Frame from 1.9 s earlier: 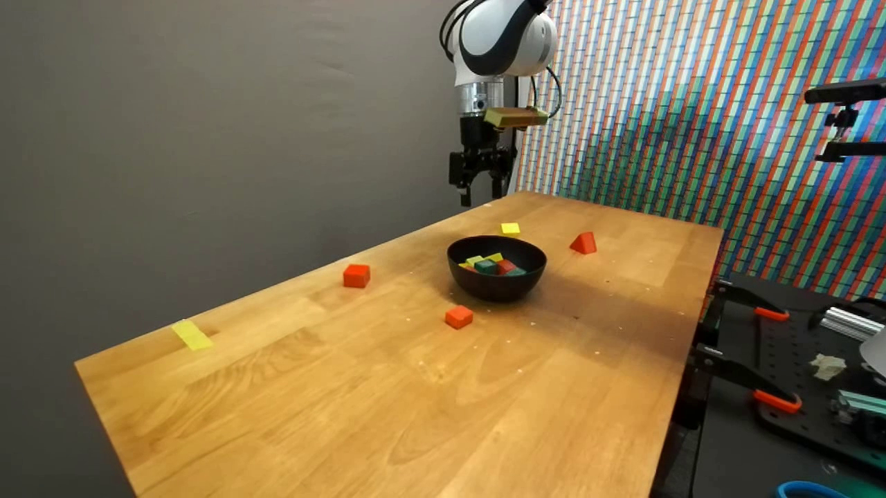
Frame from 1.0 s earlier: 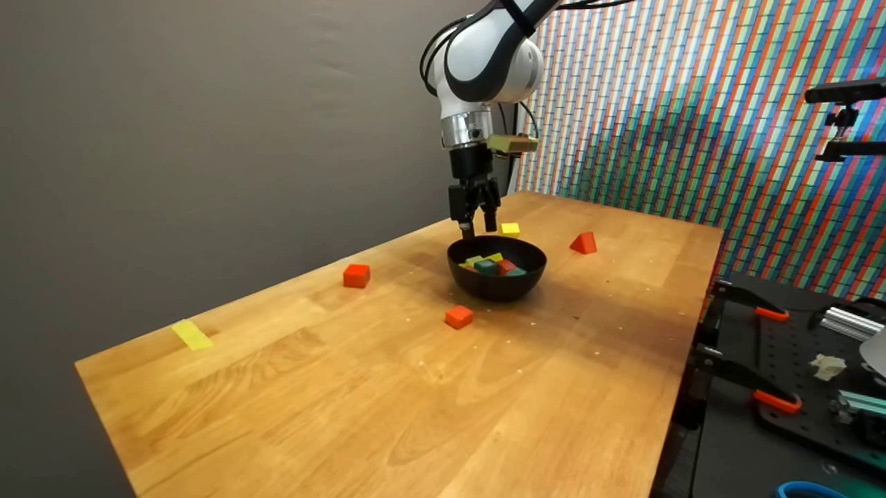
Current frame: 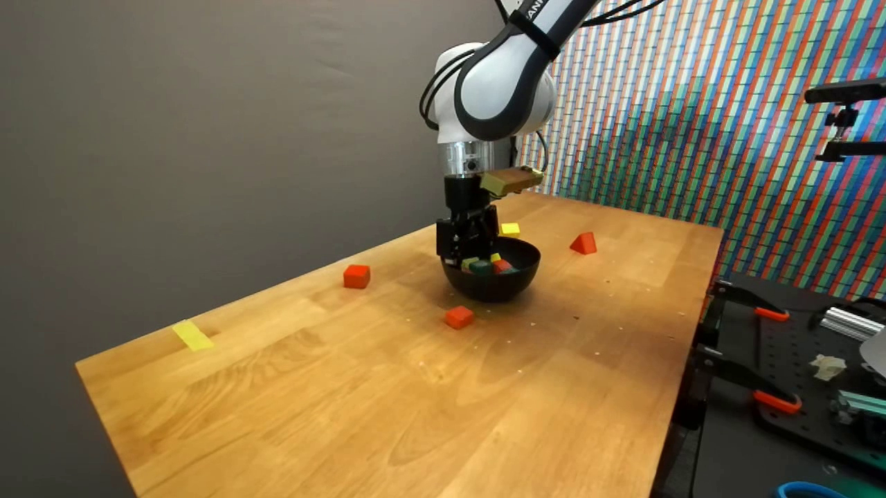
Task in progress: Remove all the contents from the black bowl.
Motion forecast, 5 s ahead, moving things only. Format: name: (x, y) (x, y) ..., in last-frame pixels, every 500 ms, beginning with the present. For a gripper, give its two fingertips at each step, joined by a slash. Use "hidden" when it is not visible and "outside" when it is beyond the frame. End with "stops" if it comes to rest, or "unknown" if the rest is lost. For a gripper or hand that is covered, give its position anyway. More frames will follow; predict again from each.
dark green block: (480, 270) (489, 268) (505, 265) stops
red block: (501, 267) (511, 267) (528, 265) (528, 268) (522, 273) stops
gripper: (484, 262)/(458, 278) (485, 267)/(461, 279) (489, 270)/(477, 275) (498, 254)/(491, 258) (519, 234)/(513, 236) (528, 234)/(510, 241) (521, 239)/(500, 247) (516, 238)/(493, 245) (511, 244)/(493, 251) (515, 259)/(498, 266) (516, 260)/(500, 266)

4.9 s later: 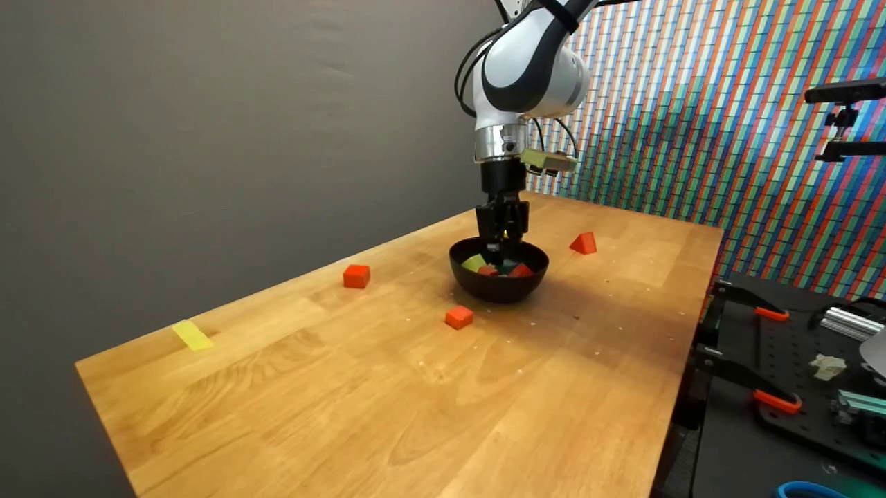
black bowl: (498, 270) (498, 270) (498, 270) (497, 270) (495, 270) (492, 270) (491, 270) (491, 270) (491, 270) (526, 267) (540, 267)
dark green block: (508, 266) (507, 266) (507, 266) (506, 265) (504, 263) (502, 262) (497, 262) (492, 263) (503, 259) (560, 251) (563, 234)
red block: (522, 273) (521, 273) (520, 273) (517, 273) (512, 274) (508, 275) (507, 275) (507, 275) (507, 275) (533, 275) (547, 275)
orange-red block: (487, 273) (487, 273) (487, 274) (484, 274) (479, 274) (474, 274) (472, 274) (472, 274) (472, 274) (502, 270) (516, 270)
yellow cube: (473, 263) (473, 263) (473, 263) (473, 262) (473, 261) (473, 259) hidden hidden (472, 260) (513, 257) (526, 259)
yellow block: (494, 263) (492, 263) (491, 264) (489, 264) (486, 264) (484, 264) hidden hidden (482, 273) (520, 270) (534, 270)
gripper: (515, 259)/(499, 265) (522, 260)/(504, 267) (520, 263)/(505, 271) (512, 267)/(502, 273) (510, 261)/(488, 275) (509, 253)/(471, 274) (506, 265)/(476, 280) (496, 270)/(477, 278) (503, 262)/(485, 267) (559, 254)/(544, 256) (557, 235)/(544, 237)

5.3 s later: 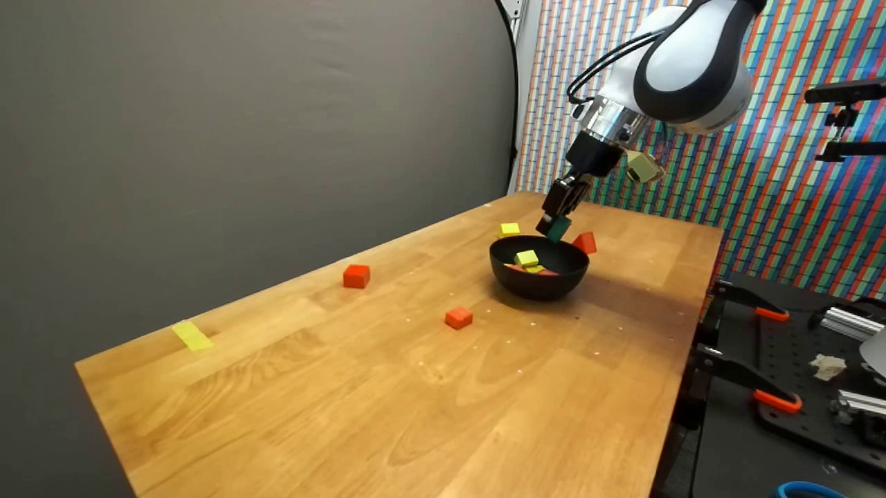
dark green block: (556, 228) (523, 193) (489, 192) (449, 238) (422, 261) stops
gripper: (548, 229)/(540, 232) (508, 184)/(503, 187) (486, 190)/(479, 198) (444, 247)/(436, 255) (420, 256)/(405, 269) (436, 210)/(417, 226) (476, 206)/(457, 223) (508, 214)/(486, 226) (524, 222)/(503, 235) (530, 239)/(508, 252) (520, 261)/(495, 272)

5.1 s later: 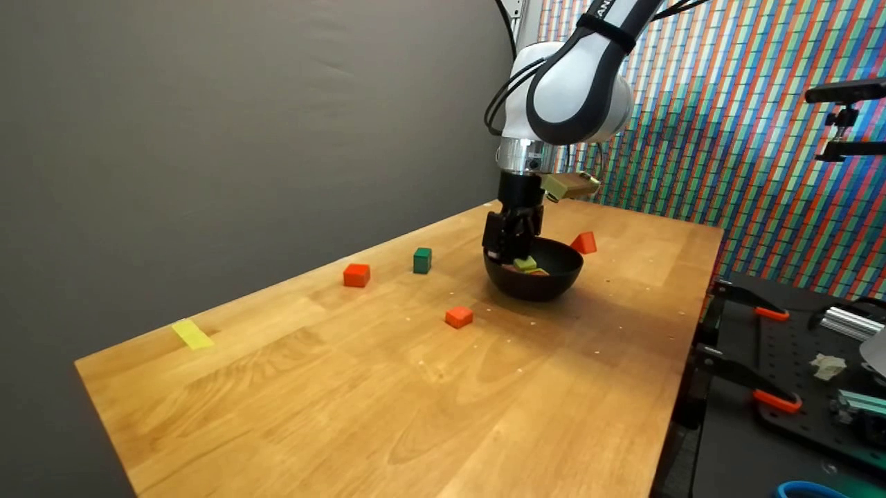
black bowl: (533, 268) (533, 268) (533, 268) (533, 268) (532, 268) (530, 268) (530, 268) (527, 269) (529, 272) (520, 270) (514, 267)
teal green block: hidden hidden hidden hidden hidden hidden hidden hidden hidden (496, 264) (481, 241)
red block: (539, 277) (539, 277) hidden hidden hidden (533, 277) (534, 277) (541, 279) (546, 277) (496, 257) (493, 265)
gripper: (521, 261)/(496, 272) (537, 256)/(513, 269) (547, 263)/(538, 271) (537, 260)/(518, 273) (522, 264)/(497, 278) (518, 249)/(491, 265) (520, 253)/(495, 274) (536, 277)/(518, 300) (536, 287)/(526, 297) (514, 277)/(505, 283) (499, 248)/(490, 254)

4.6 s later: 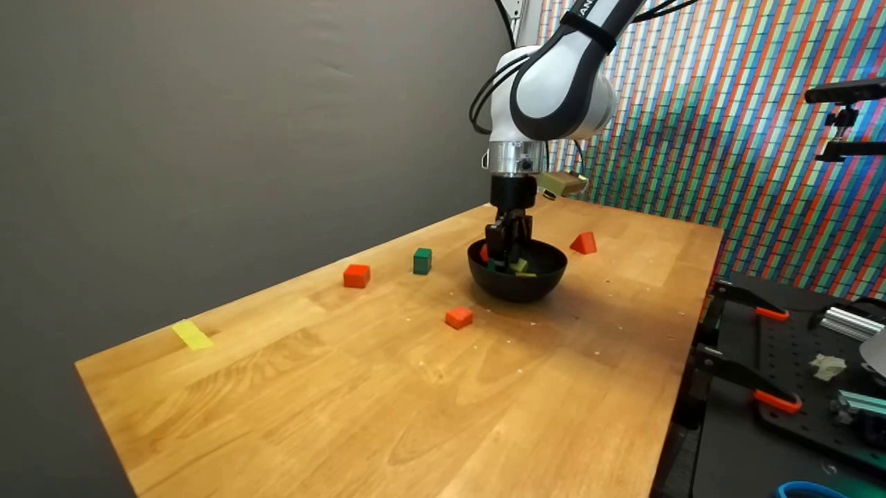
teal green block: (496, 264) (476, 235) (433, 212) (406, 256) (380, 300) (354, 342) stops
red block: (486, 253) (495, 267) (500, 271) (500, 271) (500, 271) (500, 271) (500, 271) (500, 271) (500, 271) (500, 273) (508, 281)
gripper: (511, 273)/(502, 279) (494, 239)/(485, 244) (448, 217)/(442, 225) (409, 273)/(407, 281) (395, 270)/(387, 286) (432, 240)/(408, 259) (505, 218)/(473, 234) (550, 227)/(518, 245) (535, 236)/(512, 256) (495, 237)/(485, 256) (486, 246)/(479, 264)

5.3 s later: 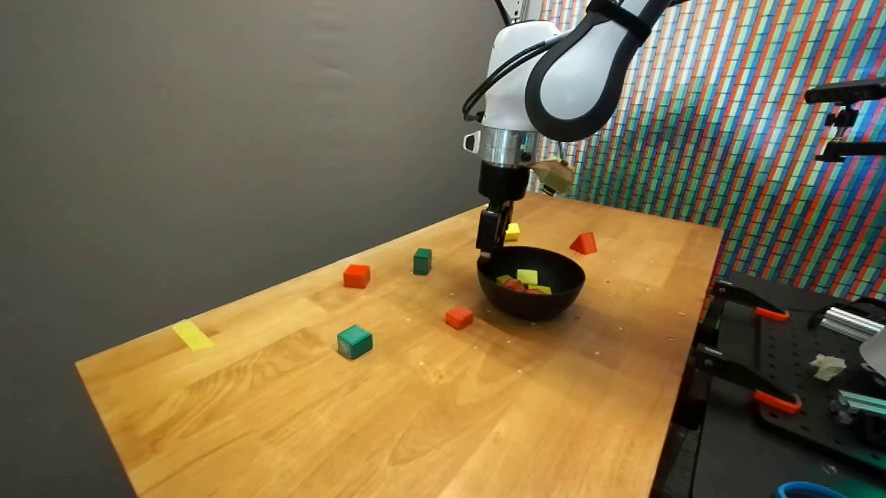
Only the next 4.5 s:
gripper: (496, 250)/(486, 270) (506, 227)/(484, 248) (527, 234)/(507, 258) (532, 250)/(516, 274) (525, 270)/(509, 291) (509, 268)/(494, 289) (509, 269)/(496, 292) (517, 280)/(507, 299) (517, 296)/(509, 311) (504, 289)/(497, 299)

